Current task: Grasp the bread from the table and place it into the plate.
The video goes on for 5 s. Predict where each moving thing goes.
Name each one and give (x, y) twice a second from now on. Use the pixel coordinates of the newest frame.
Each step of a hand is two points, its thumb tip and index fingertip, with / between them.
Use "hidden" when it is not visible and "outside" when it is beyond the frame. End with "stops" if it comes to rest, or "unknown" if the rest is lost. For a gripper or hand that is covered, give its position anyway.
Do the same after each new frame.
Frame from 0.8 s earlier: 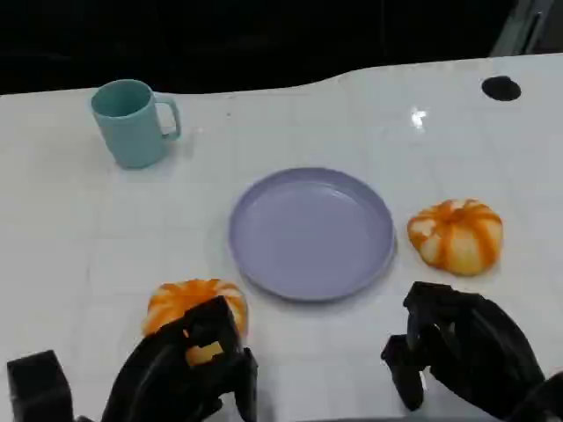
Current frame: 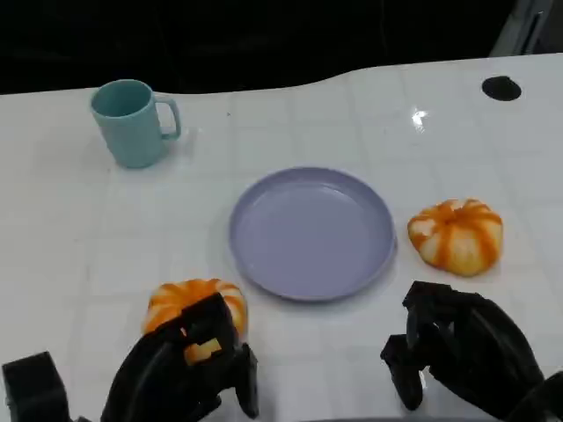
orange striped bread roll: (195, 322) (195, 322) (195, 322) (195, 322) (195, 322) (194, 321) (192, 312) (195, 283) (198, 253) (221, 236) (256, 226)
left robot hand: (252, 416)/(232, 345) (249, 398)/(251, 299) (239, 384)/(262, 261) (214, 378)/(243, 263) (200, 380)/(226, 275) (188, 375)/(211, 288) (189, 353)/(201, 291) (197, 328)/(202, 262) (205, 302)/(203, 234) (225, 285)/(225, 215) (253, 272)/(262, 202)

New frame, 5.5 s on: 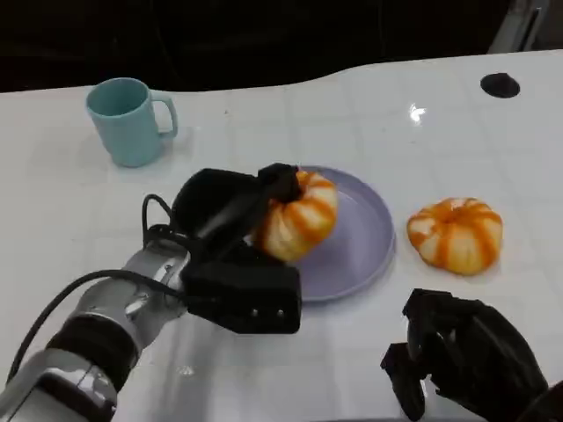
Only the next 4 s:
orange striped bread roll: (291, 216) (312, 205) (320, 180) stops
left robot hand: (281, 260)/(298, 190) (270, 237)/(312, 191) (263, 223)/(309, 184) (250, 266)/(297, 213) (255, 321)/(278, 258) (261, 376)/(258, 304) (263, 414)/(246, 335) (263, 420)/(246, 345) (265, 420)/(249, 350)

